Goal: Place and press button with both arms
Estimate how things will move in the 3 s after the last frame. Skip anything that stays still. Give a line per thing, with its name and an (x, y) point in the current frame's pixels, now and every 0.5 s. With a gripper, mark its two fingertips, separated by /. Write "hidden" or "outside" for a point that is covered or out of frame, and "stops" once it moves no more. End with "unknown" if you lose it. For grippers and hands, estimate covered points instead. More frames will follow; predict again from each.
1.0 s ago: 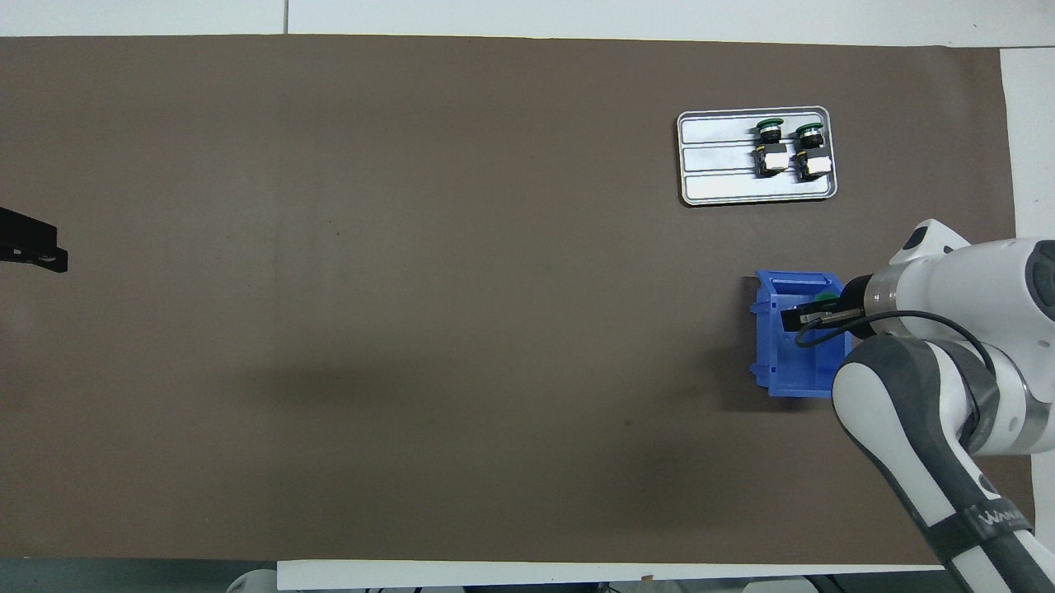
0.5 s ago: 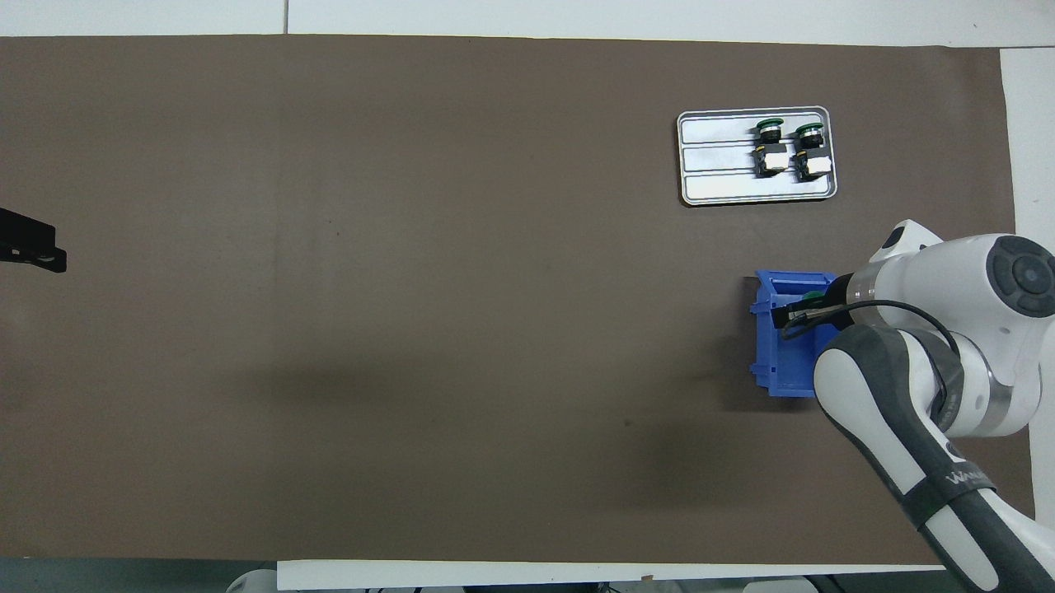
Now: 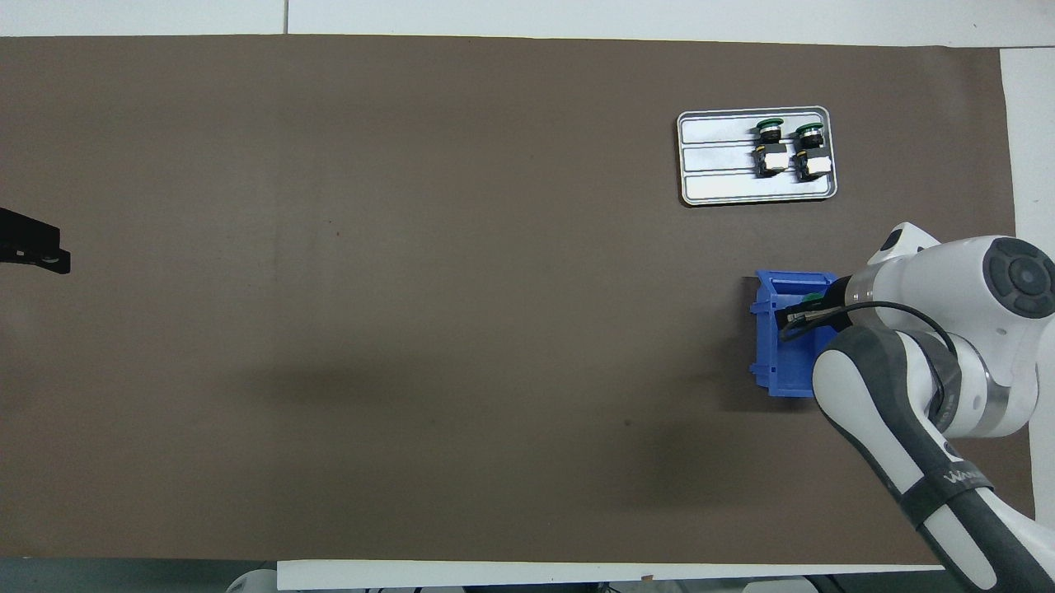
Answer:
green push button: (808, 308) (792, 336) stops
robot's right gripper: (812, 310)/(781, 316) (821, 307)/(779, 315) (851, 302)/(800, 314) (971, 297)/(900, 308) outside outside/(1028, 243) outside/(1023, 242)

